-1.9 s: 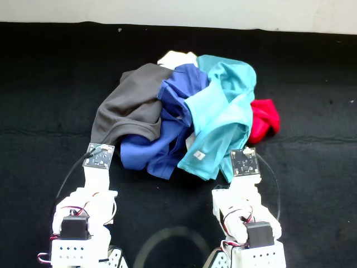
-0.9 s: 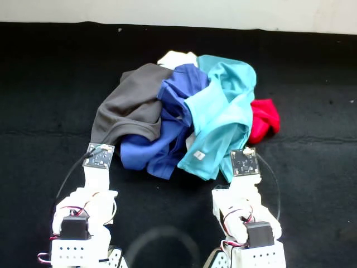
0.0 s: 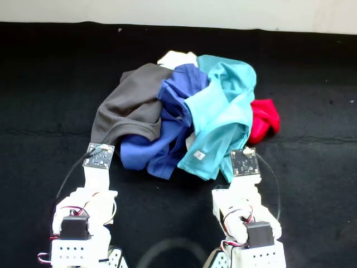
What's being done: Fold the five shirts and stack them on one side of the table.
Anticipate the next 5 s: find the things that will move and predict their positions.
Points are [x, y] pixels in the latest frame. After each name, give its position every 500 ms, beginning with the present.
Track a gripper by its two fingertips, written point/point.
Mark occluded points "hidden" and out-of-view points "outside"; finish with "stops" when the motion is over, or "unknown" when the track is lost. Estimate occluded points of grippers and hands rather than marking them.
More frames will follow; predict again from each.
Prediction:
gray shirt: [132, 107] [132, 107] [132, 107] [132, 107] [132, 107] [128, 108] [108, 112] [87, 116] [63, 120] [38, 123] [37, 124]
royal blue shirt: [166, 124] [166, 124] [166, 124] [166, 124] [166, 124] [161, 124] [136, 125] [110, 127] [80, 132] [50, 141] [50, 141]
left gripper: [107, 189]/[103, 189] [107, 189]/[103, 189] [112, 171]/[106, 171] [120, 170]/[103, 167] [125, 133]/[99, 132] [121, 104]/[90, 104] [79, 108]/[58, 108] [36, 113]/[26, 112] [11, 116]/[7, 115] outside outside

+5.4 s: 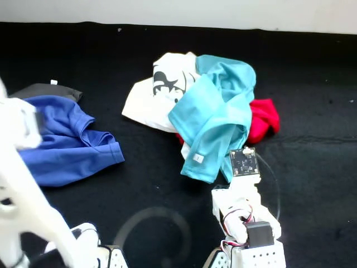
royal blue shirt: [50, 142] [50, 142] [50, 142] [50, 142] [50, 142] [50, 142] [51, 145] [51, 148] stops
turquoise shirt: [216, 115] [216, 115] [216, 115] [218, 115] [221, 115] [202, 116] [117, 118] [32, 120] [37, 130] stops
white printed shirt: [170, 97] [170, 97] [170, 97] [170, 97] [170, 97] [163, 94] hidden hidden hidden hidden hidden
left gripper: [25, 119]/[6, 122] [95, 150]/[83, 149] [129, 157]/[110, 150] [172, 141]/[145, 126] [204, 128]/[177, 111] [161, 115]/[156, 112] outside outside outside [10, 109]/[0, 114] [54, 115]/[33, 118]
right gripper: [220, 186]/[225, 186] [219, 180]/[224, 180] [222, 164]/[228, 163] [242, 116]/[248, 116] [267, 70]/[273, 73] [292, 66]/[299, 68] [293, 65]/[300, 67] [293, 64]/[300, 66] [287, 63]/[293, 65] [239, 84]/[254, 84] [203, 112]/[222, 106]

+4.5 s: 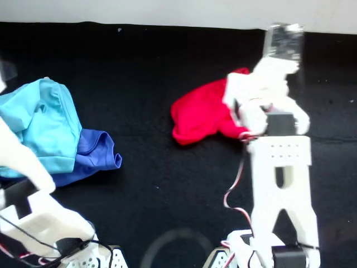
red shirt: [225, 111] [225, 111] [225, 110] [226, 110] [237, 98] [239, 113] [246, 118] [252, 127] [233, 119] [205, 129] [203, 146]
left gripper: [10, 109]/[0, 114] [54, 115]/[33, 118] [88, 120]/[59, 120] [105, 124]/[75, 122] [138, 121]/[109, 114] [170, 140]/[144, 127] [192, 145]/[174, 131] [207, 147]/[198, 135] [170, 114]/[166, 111] [148, 127]/[144, 125] [139, 141]/[134, 138]
right gripper: [239, 84]/[254, 84] [203, 112]/[222, 106] [187, 127]/[203, 120] [200, 124]/[205, 123] [248, 78]/[254, 78] [269, 71]/[279, 74] [277, 71]/[286, 74] [288, 83]/[296, 85] [288, 90]/[296, 91] [259, 119]/[266, 120] [271, 150]/[277, 152]

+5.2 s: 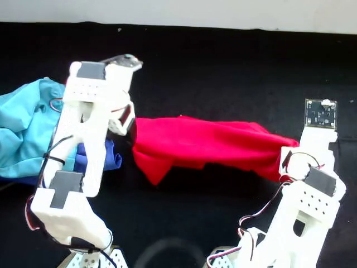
red shirt: [208, 147] [215, 151] [219, 150] [218, 152] [213, 153] [223, 157] [242, 161] [243, 161] [238, 157] [216, 139] [205, 147]
left gripper: [134, 136]/[128, 134] [137, 142]/[118, 134] [164, 155]/[145, 144] [185, 173]/[165, 157] [180, 170]/[163, 154] [147, 150]/[139, 145] [159, 165]/[146, 154] [184, 177]/[172, 162] [175, 144]/[171, 140] [141, 102]/[137, 100] [123, 151]/[119, 149]
right gripper: [289, 153]/[295, 155] [291, 152]/[307, 157] [269, 150]/[288, 153] [256, 158]/[277, 159] [251, 169]/[272, 169] [282, 164]/[288, 165] [317, 157]/[323, 159] [310, 159]/[319, 162] [285, 161]/[303, 164] [269, 151]/[288, 153] [257, 133]/[278, 134]

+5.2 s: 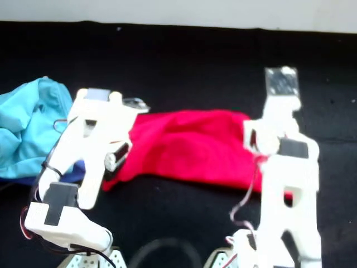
red shirt: [201, 151] [203, 152] [202, 150] [198, 132] [193, 100] [189, 117] [184, 164] [182, 174] [183, 174] [183, 174] [190, 149]
left gripper: [116, 171]/[112, 169] [113, 172]/[108, 170] [113, 167]/[108, 165] [112, 131]/[107, 128] [110, 85]/[105, 83] [113, 113]/[108, 111] [118, 169]/[113, 167] [115, 184]/[110, 182] [115, 184]/[110, 182] [115, 183]/[110, 181] [116, 168]/[111, 166]
right gripper: [252, 126]/[274, 126] [212, 108]/[234, 106] [202, 115]/[216, 112] [222, 86]/[228, 86] [252, 45]/[258, 46] [254, 73]/[260, 73] [246, 156]/[252, 154] [236, 187]/[245, 183] [221, 167]/[237, 159] [216, 157]/[228, 152] [229, 116]/[234, 114]

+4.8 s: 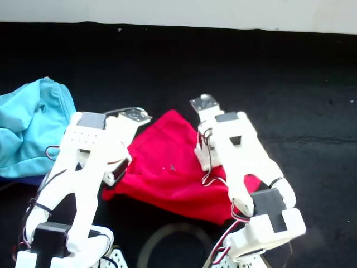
red shirt: [183, 173] [200, 113] [203, 133] [203, 133] [203, 133] [203, 133] [202, 132] [198, 128] [201, 136] [204, 148] [207, 152]
left gripper: [115, 182]/[110, 180] [117, 147]/[113, 145] [128, 172]/[124, 170] [128, 174]/[124, 172] [128, 175]/[124, 173] [128, 175]/[124, 173] [128, 172]/[123, 169] [124, 154]/[120, 151] [129, 166]/[125, 164] [137, 188]/[126, 177] [138, 200]/[120, 182]
right gripper: [218, 156]/[223, 154] [245, 55]/[251, 54] [235, 92]/[247, 88] [218, 105]/[233, 99] [204, 116]/[220, 108] [203, 114]/[212, 109] [209, 111]/[214, 109] [236, 120]/[242, 118] [258, 163]/[264, 161] [276, 189]/[282, 186] [278, 193]/[296, 186]

